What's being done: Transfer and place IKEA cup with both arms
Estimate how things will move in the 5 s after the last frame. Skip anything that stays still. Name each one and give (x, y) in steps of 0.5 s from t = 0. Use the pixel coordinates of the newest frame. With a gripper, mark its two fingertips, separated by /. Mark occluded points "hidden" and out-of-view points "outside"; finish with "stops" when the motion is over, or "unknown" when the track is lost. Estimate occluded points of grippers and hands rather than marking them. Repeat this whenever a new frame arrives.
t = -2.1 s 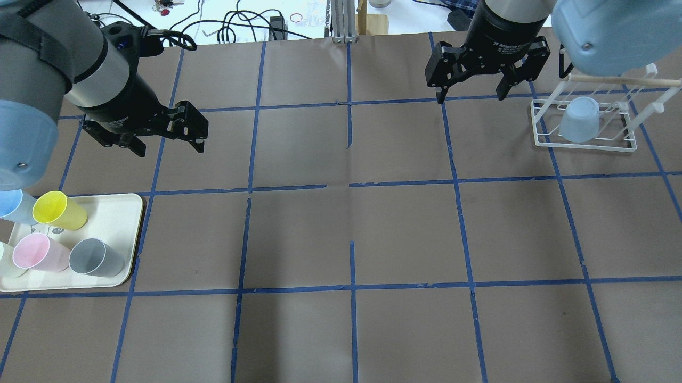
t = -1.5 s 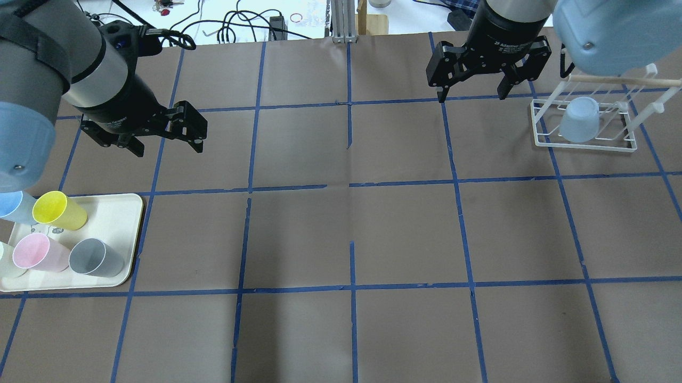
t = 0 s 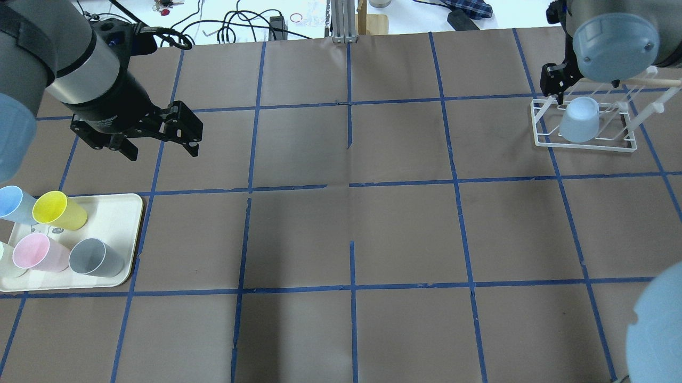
light blue cup: (580, 119) (580, 119) (580, 119) (580, 119) (580, 119) (579, 119) (578, 114) (583, 103) (589, 92) (540, 117) (511, 123)
robot's left gripper: (139, 155)/(194, 151) (139, 156)/(194, 152) (139, 159)/(194, 155) (139, 158)/(194, 154) (140, 159)/(195, 155) (140, 159)/(195, 155) (139, 157)/(194, 153) (139, 159)/(194, 156) (138, 165)/(193, 161) (150, 150)/(201, 139) (209, 127)/(241, 89)
robot's right gripper: (561, 100)/(612, 84) (558, 109)/(605, 96) (555, 115)/(600, 102) (563, 117)/(609, 105) (562, 119)/(607, 108) (560, 119)/(605, 108) (563, 117)/(595, 109) (575, 94)/(610, 84) (574, 89)/(611, 81) (524, 111)/(556, 114) (502, 107)/(526, 129)

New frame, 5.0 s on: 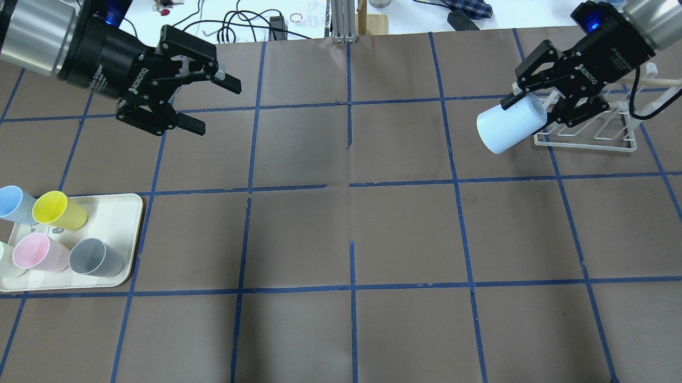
light blue cup: (511, 123) (489, 91) (473, 52) (454, 29) (415, 30) (380, 36) (363, 43) (360, 45) (356, 54) (347, 65) (334, 67)
robot's left gripper: (207, 128)/(240, 91) (263, 98)/(264, 35) (281, 75)/(264, 3) (286, 55)/outside (301, 48)/outside (318, 41)/outside (334, 45)/outside (347, 49)/outside (355, 40)/outside (356, 34)/(352, 16) (349, 24)/(348, 22)
robot's right gripper: (503, 107)/(527, 129) (485, 67)/(499, 106) (477, 18)/(481, 69) outside/(461, 53) outside/(425, 58) (386, 3)/(393, 62) (367, 10)/(376, 70) (364, 12)/(373, 72) (364, 13)/(374, 75) outside/(382, 78) outside/(394, 44)

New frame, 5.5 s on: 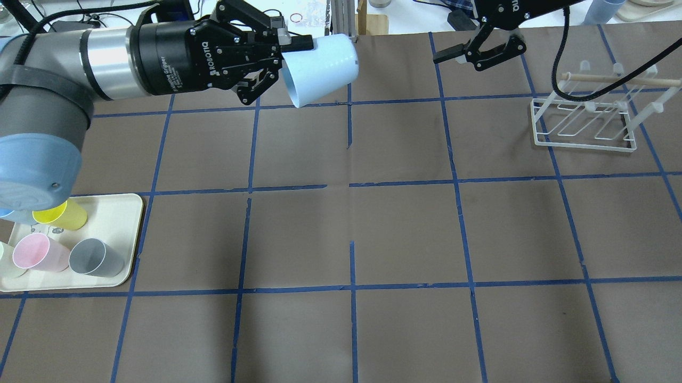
light blue cup: (320, 70) (243, 106) (168, 141) (131, 158) (94, 175) (81, 185) (86, 192) (91, 198) (92, 201) (96, 202) (100, 202)
robot's left gripper: (315, 48)/(315, 45) (252, 81)/(252, 79) (177, 134)/(178, 133) (100, 178)/(102, 178) (92, 181)/(93, 181) (94, 186)/(96, 186) (102, 194)/(103, 194) (104, 199)/(105, 199) (101, 202)/(104, 203) (94, 184)/(121, 188) (74, 136)/(111, 137)
robot's right gripper: outside/(432, 56) (422, 58)/(465, 98) (433, 103)/(488, 117) (455, 97)/(510, 96) (458, 82)/(512, 75) stops

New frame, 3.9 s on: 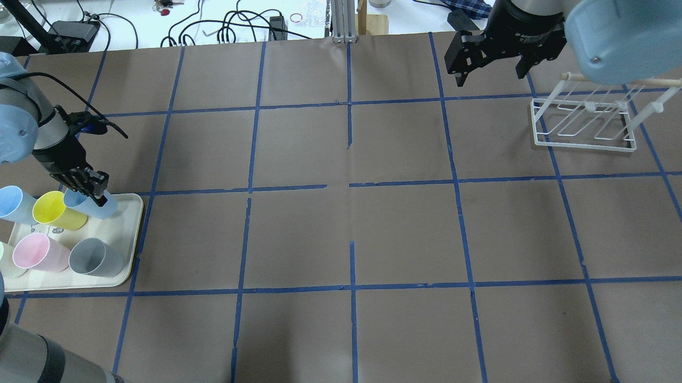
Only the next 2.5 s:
robot's left gripper: (101, 202)/(102, 202) (97, 192)/(120, 195) (76, 151)/(111, 152) (75, 107)/(120, 109) (112, 122)/(164, 123) (137, 152)/(191, 154)

